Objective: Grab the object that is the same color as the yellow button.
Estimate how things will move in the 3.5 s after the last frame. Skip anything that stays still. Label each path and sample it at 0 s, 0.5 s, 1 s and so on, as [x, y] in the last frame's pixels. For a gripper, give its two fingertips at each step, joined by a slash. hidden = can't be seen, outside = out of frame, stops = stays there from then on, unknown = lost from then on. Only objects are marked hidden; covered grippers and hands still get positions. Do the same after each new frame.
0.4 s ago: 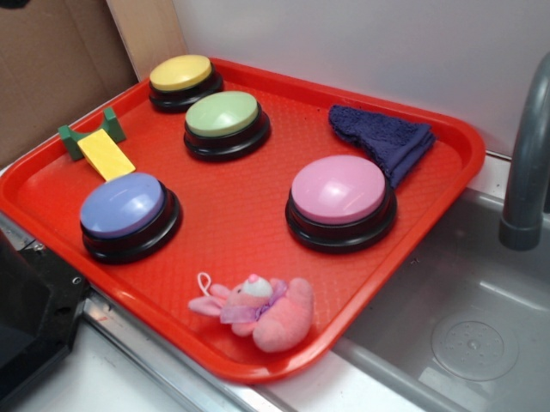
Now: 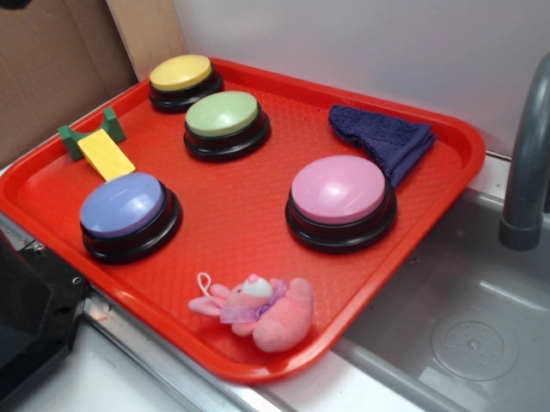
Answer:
robot's right gripper: outside outside/[48, 13] [13, 93]/[82, 68] [37, 127]/[99, 106] [64, 138]/[123, 118] [78, 151]/[134, 130] [86, 155]/[133, 136] [84, 141]/[126, 125]

